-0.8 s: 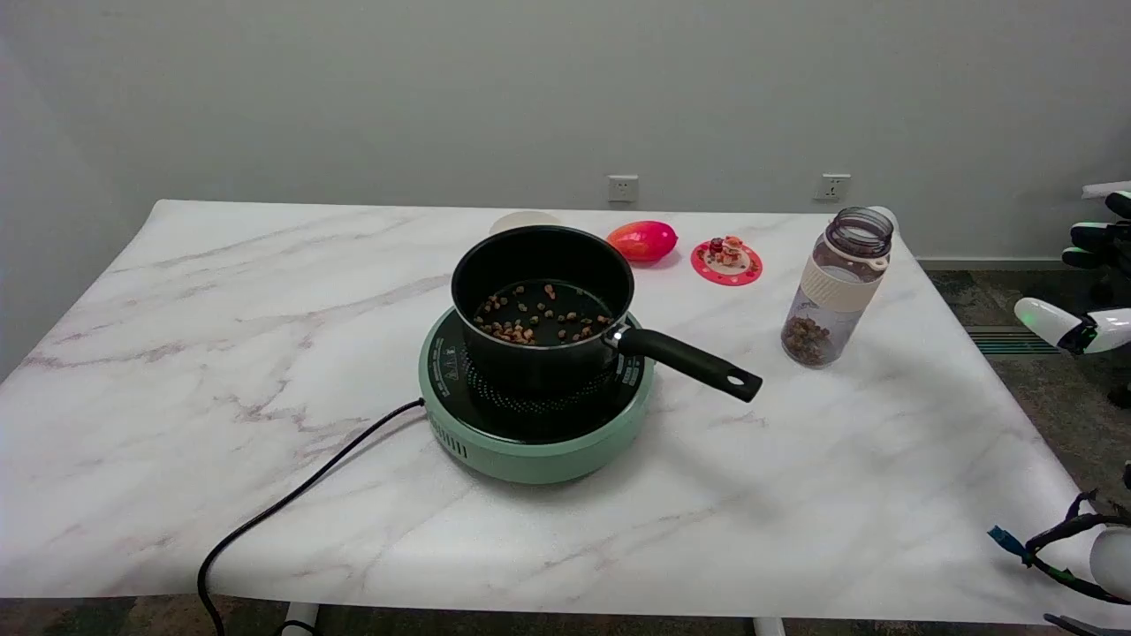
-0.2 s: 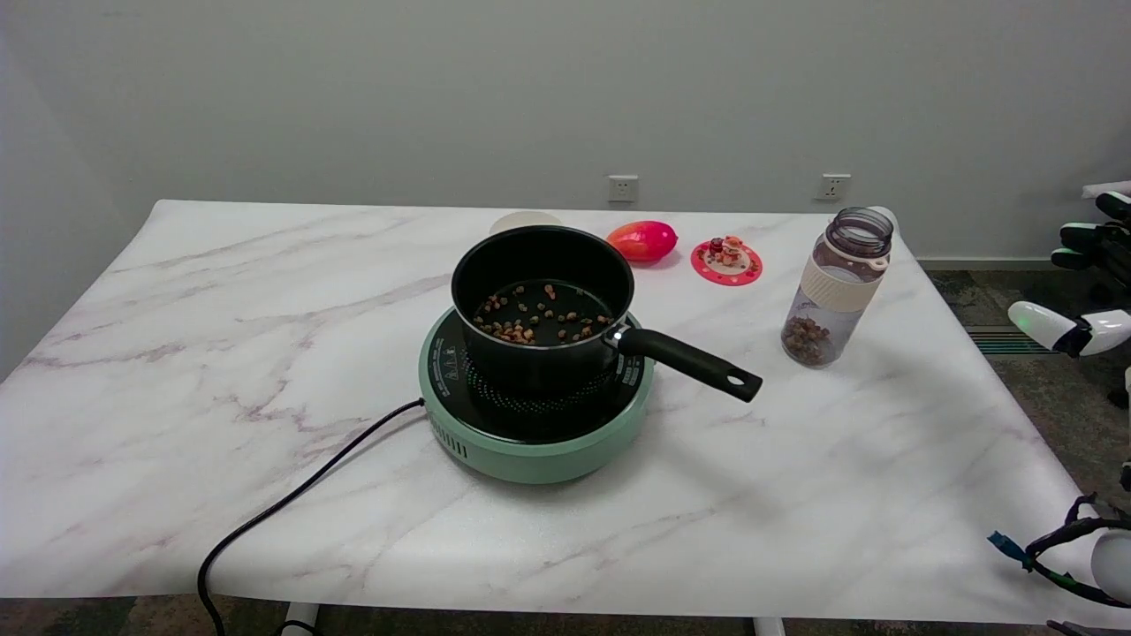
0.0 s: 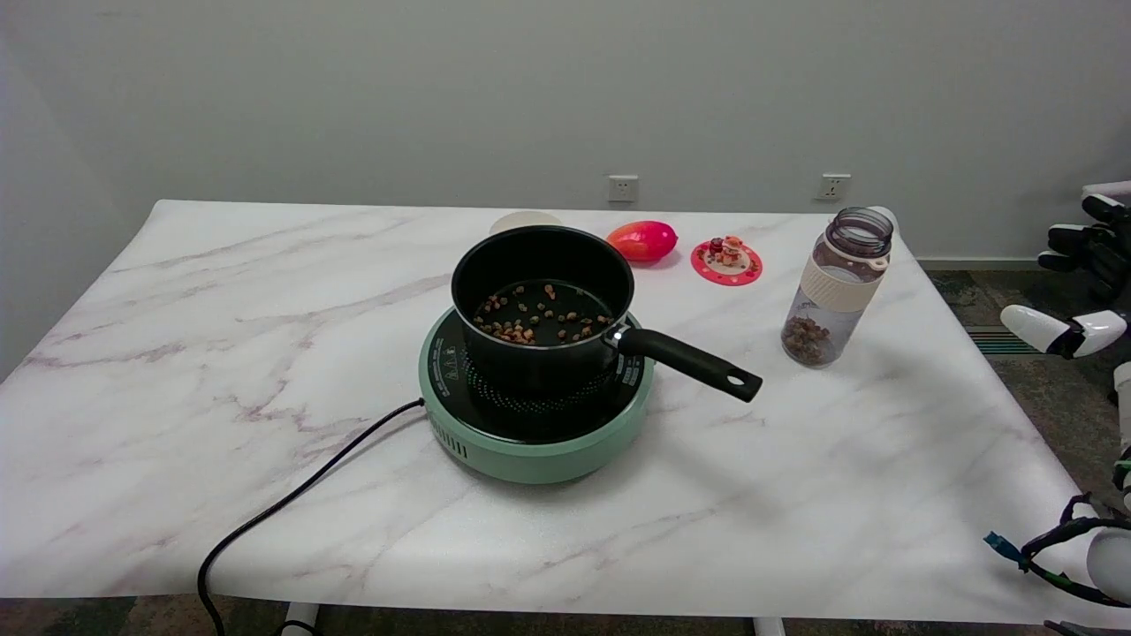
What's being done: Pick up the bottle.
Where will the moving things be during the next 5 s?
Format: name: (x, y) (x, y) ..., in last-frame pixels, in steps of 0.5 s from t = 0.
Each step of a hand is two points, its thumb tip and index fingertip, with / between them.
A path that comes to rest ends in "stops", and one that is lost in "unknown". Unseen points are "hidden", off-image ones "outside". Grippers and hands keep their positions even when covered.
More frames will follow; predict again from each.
clear bottle with beige band: (838, 286) (838, 286) (838, 286) (838, 286) (838, 286) (838, 286) (838, 286) (839, 286) (841, 286) (843, 288) (827, 263)
right robot hand: (1006, 314)/(1051, 235) (960, 320)/(975, 233) (903, 321)/(914, 240) (860, 320)/(862, 242) (833, 319)/(832, 243) (814, 315)/(820, 245) (799, 308)/(814, 246) (794, 294)/(816, 244) (795, 291)/(819, 242) (797, 293)/(821, 245) (781, 272)/(804, 222)

